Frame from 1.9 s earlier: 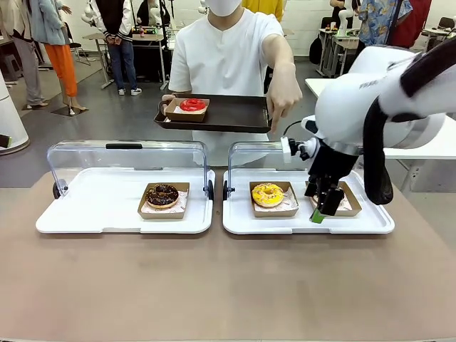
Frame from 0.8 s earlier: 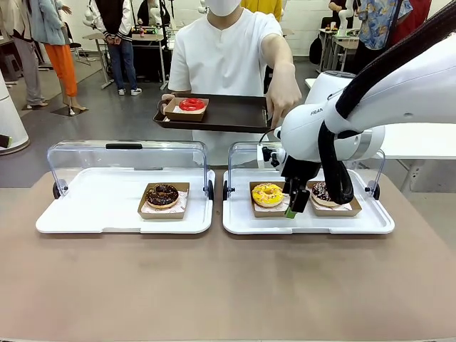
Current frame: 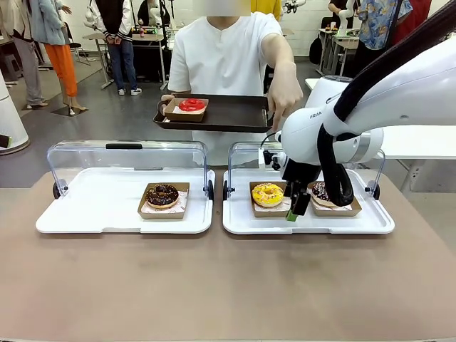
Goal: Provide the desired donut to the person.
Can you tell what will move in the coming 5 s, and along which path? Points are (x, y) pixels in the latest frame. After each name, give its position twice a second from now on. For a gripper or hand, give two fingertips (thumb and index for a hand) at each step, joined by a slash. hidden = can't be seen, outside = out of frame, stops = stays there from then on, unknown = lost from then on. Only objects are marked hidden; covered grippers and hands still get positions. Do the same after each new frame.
yellow sprinkled donut in a paper box: (273, 199) (273, 199) (273, 199) (273, 199) (273, 199) (272, 200) (269, 201) (265, 202) (265, 193) (259, 157) (257, 151)
hand on the left: (174, 97)/(166, 108) (174, 98)/(166, 108) (172, 98)/(165, 109) (174, 99)/(166, 110) (173, 98)/(165, 110) (173, 98)/(165, 109) (172, 98)/(165, 110) (172, 99)/(165, 110) (170, 97)/(164, 108) (165, 94)/(157, 105) (163, 102)/(154, 114)
hand on the right: (270, 115)/(274, 133) (269, 108)/(274, 128) (271, 86)/(279, 88) (272, 103)/(276, 119) (267, 103)/(271, 115) (267, 103)/(272, 115) (267, 103)/(272, 114) (267, 103)/(273, 114) (266, 101)/(272, 112) outside outside
robot's right gripper: (288, 197)/(291, 220) (288, 198)/(291, 220) (289, 198)/(291, 220) (289, 201)/(291, 222) (287, 213)/(288, 220) (287, 216)/(287, 218) (287, 216)/(287, 216) (281, 214)/(281, 215) (287, 205)/(287, 206) (286, 170)/(286, 171) (277, 150)/(277, 150)

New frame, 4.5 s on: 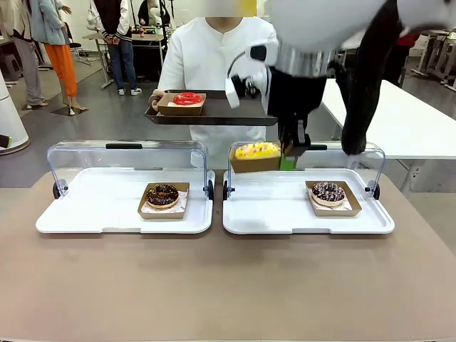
yellow sprinkled donut in a paper box: (259, 157) (257, 151) (254, 146) (252, 141) (252, 141) (247, 129) (240, 103) (243, 108) (249, 116) (251, 123) (253, 127)
red glazed donut in a paper box: (182, 104) (181, 113) (179, 123) (177, 130) stops
black serving tray with handles: (212, 107) (213, 116) (214, 125) (214, 133) stops
hand on the left: (165, 94)/(157, 105) (163, 102)/(154, 114) (160, 110)/(151, 123) (159, 116)/(149, 130) stops
robot's right gripper: (286, 170)/(286, 171) (277, 150)/(277, 150) (277, 149)/(277, 150) (277, 149)/(277, 150) (277, 149)/(277, 150) (275, 145)/(275, 146) (263, 114)/(263, 114) (262, 116)/(262, 116) (267, 123)/(268, 123) (269, 131)/(269, 131) (271, 129)/(272, 138)

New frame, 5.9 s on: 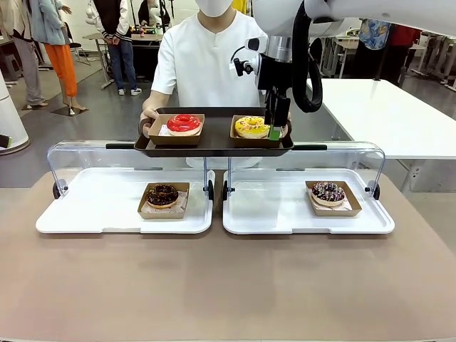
yellow sprinkled donut in a paper box: (255, 131) (254, 131) (254, 127) (256, 121) (273, 110) (302, 99) (320, 88) (333, 85) (348, 90) (363, 98) (378, 105)
red glazed donut in a paper box: (177, 130) (175, 130) (175, 128) (179, 122) (205, 112) (252, 105) (295, 98) (333, 97) (359, 104) (378, 112) (398, 121)
black serving tray with handles: (214, 132) (213, 132) (212, 129) (216, 124) (239, 115) (275, 104) (307, 97) (333, 95) (353, 100) (369, 108) (385, 116)
hand on the left: (158, 115)/(148, 130) (157, 117)/(147, 131) (155, 116)/(146, 130) (158, 112)/(151, 125) (181, 104)/(178, 118) (225, 100)/(226, 113) (269, 99)/(274, 109) (310, 101)/(315, 110) (343, 109)/(345, 118) (370, 120)/(368, 128) (397, 130)/(392, 138)
hand on the right: (279, 115)/(284, 133) (278, 114)/(283, 131) (277, 111)/(282, 128) (277, 107)/(282, 122) (284, 99)/(291, 109) (300, 90)/(308, 98) (307, 82)/(316, 88) (316, 79)/(318, 85) (329, 83)/(326, 91) (343, 91)/(337, 97) (357, 98)/(349, 104)
robot's right gripper: (269, 125)/(273, 139) (269, 122)/(274, 137) (277, 112)/(283, 127) (302, 100)/(309, 116) (319, 117)/(326, 135) (318, 116)/(325, 134) (318, 116)/(325, 134) (319, 114)/(326, 132) (370, 81)/(372, 94) (418, 83)/(432, 99) (441, 109)/(452, 121)

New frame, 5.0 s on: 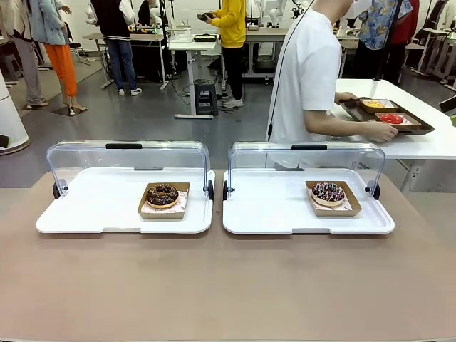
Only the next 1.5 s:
yellow sprinkled donut in a paper box: (378, 105) (383, 110) stops
black serving tray with handles: (385, 116) (391, 120) stops
hand on the left: (397, 130)/(392, 138) (401, 133)/(397, 142) (405, 135)/(400, 144) (405, 135)/(401, 144)
hand on the right: (357, 98)/(349, 104) (363, 102)/(355, 107) stops
robot's right gripper: (441, 109)/(452, 121) (440, 108)/(451, 120) (432, 130)/(444, 146) (430, 138)/(442, 154)

